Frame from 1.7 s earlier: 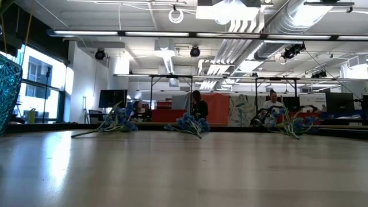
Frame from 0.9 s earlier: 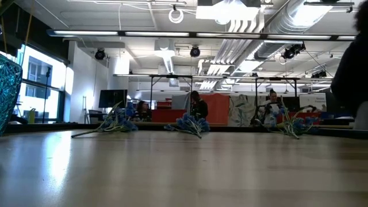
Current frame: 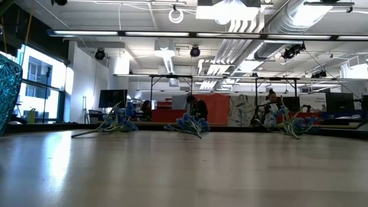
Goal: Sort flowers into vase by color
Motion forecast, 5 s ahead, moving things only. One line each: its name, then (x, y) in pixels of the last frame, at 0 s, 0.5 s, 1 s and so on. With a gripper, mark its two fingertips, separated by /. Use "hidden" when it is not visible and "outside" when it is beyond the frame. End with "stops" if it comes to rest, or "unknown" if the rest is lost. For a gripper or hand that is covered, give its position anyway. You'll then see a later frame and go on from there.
dark rose with green stem: (58, 1) hidden (40, 7) (21, 10) hidden hidden hidden hidden hidden hidden hidden

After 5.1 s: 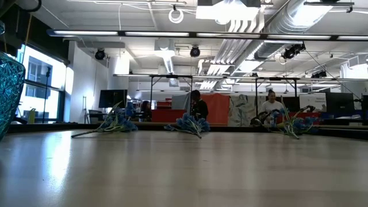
blue flower sprig: (189, 125) (189, 125) (189, 125) (189, 125) (189, 125) (189, 125) (189, 125) (186, 126) (249, 72) (312, 17) hidden
robot's left gripper: outside outside outside outside (153, 8)/outside (160, 22)/(163, 10) (163, 7)/outside outside outside outside outside
robot's right gripper: outside outside outside outside (198, 66)/(209, 74) (195, 116)/(208, 122) (191, 129)/(205, 131) (203, 133)/(204, 133) (220, 82)/(220, 82) outside outside

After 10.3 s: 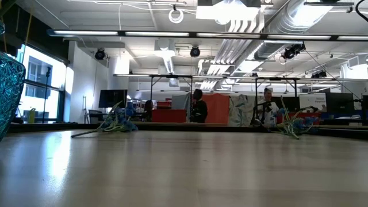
blue flower sprig: (113, 124) (113, 124) (113, 124) (113, 124) (113, 124) (113, 124) (130, 101) (151, 70) hidden hidden hidden
robot's left gripper: outside outside (174, 25)/(182, 16) (131, 73)/(139, 71) (98, 108)/(109, 108) (95, 129)/(106, 129) (101, 134)/(103, 134) (169, 31)/(169, 31) outside outside outside
robot's right gripper: outside outside outside (243, 26)/(246, 31) (237, 47)/(244, 56) (242, 50)/(247, 59) (246, 38)/(250, 49) outside outside outside outside

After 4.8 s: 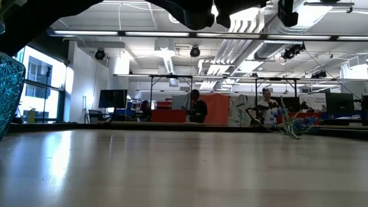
robot's right gripper: outside outside outside outside (249, 66)/(249, 66) (273, 45)/(273, 45) outside outside outside outside outside

